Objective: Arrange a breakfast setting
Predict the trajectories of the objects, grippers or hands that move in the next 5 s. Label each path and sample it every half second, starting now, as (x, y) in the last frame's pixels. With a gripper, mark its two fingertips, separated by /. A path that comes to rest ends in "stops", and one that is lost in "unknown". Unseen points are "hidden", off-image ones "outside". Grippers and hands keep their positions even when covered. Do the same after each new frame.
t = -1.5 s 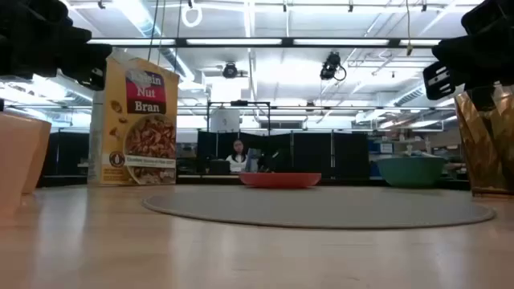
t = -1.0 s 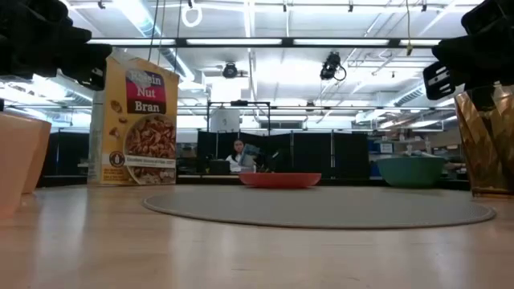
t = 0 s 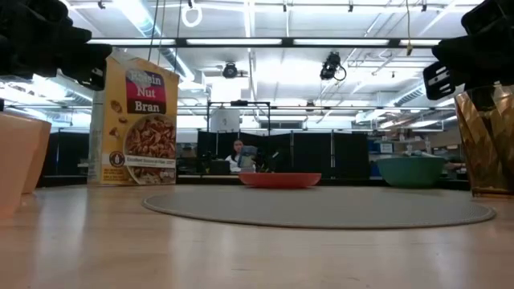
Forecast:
green bowl: (410, 171) (410, 171) (410, 171) (410, 171) (410, 171) (410, 171) (410, 171) (410, 171) (410, 171) (410, 171) (410, 149)
robot's left gripper: (107, 49)/(87, 37) (107, 49)/(87, 37) (107, 49)/(87, 37) (107, 49)/(87, 37) (107, 49)/(87, 37) (107, 49)/(87, 37) (116, 21)/(99, 3) outside outside outside outside
robot's right gripper: (437, 49)/(432, 52) (437, 49)/(432, 52) (437, 49)/(432, 52) (437, 47)/(431, 51) outside/(412, 3) outside (349, 37)/(352, 40) (376, 120)/(390, 117) (385, 157)/(398, 153) (389, 173)/(398, 170) (388, 151)/(389, 151)

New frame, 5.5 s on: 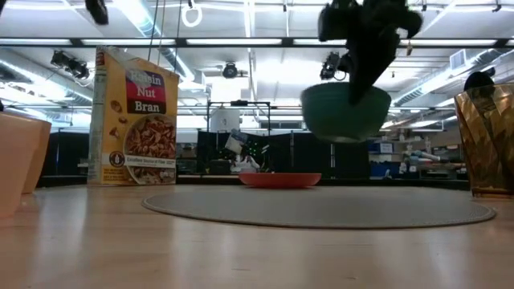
green bowl: (345, 112) (320, 146) (310, 164) stops
yellow cereal box: (133, 121) (133, 121) (133, 121) (133, 121) (133, 121) (133, 121) (134, 121) (139, 119) (160, 91) (195, 29) (218, 6)
robot's left gripper: outside outside outside (150, 15)/(161, 6) (161, 54)/(173, 50) (159, 65)/(170, 63) (152, 75)/(165, 75) (161, 91)/(164, 91) (180, 53)/(180, 53) outside outside
robot's right gripper: (353, 104)/(352, 104) (324, 151)/(324, 151) (323, 158)/(318, 157) (282, 17)/(280, 37) outside/(276, 13) outside/(275, 18) (268, 13)/(272, 29) outside/(267, 13) outside outside/(304, 3) (306, 0)/(309, 23)

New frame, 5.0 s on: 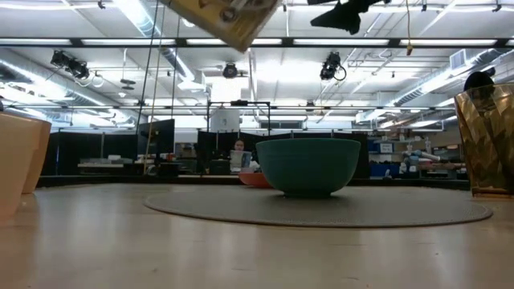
yellow cereal box: (218, 6) (241, 3) (262, 3) (278, 3) (295, 3) (341, 3) (388, 3) (405, 7) (407, 11) (398, 14) (387, 18)
robot's left gripper: outside outside outside outside outside outside outside outside outside (221, 24)/(226, 9) (222, 42)/(227, 31)
robot's right gripper: (306, 0)/(309, 23) outside outside outside outside outside outside outside outside outside outside

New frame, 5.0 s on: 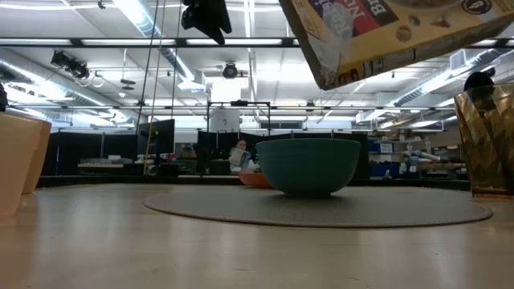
yellow cereal box: (387, 18) (371, 26) (361, 35) (357, 41) (353, 47) (351, 49) (349, 49) (348, 48) (357, 46) (363, 48) (356, 49)
robot's left gripper: (222, 42)/(227, 31) (209, 50)/(214, 41) (195, 35)/(200, 24) (200, 18)/(205, 4) (203, 13)/outside (202, 13)/outside (202, 13)/outside (203, 13)/outside (208, 9)/outside (210, 8)/outside (212, 4)/outside

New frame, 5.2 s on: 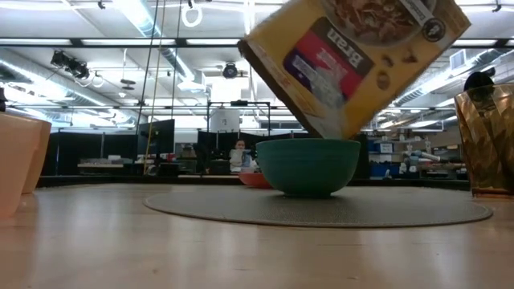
yellow cereal box: (353, 50) (355, 48) (360, 34) (367, 33) (387, 16) (402, 8) hidden hidden hidden hidden hidden

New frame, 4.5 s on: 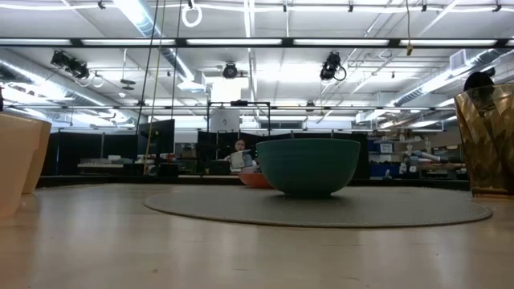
yellow cereal box: hidden hidden hidden (188, 32) (140, 88) (116, 115) stops
robot's left gripper: outside outside outside outside (139, 65)/(139, 65) (110, 103)/(114, 104) (113, 106)/(127, 107) (111, 88)/(130, 89) (112, 63)/(131, 60) (120, 25)/(133, 14) (87, 21)/outside

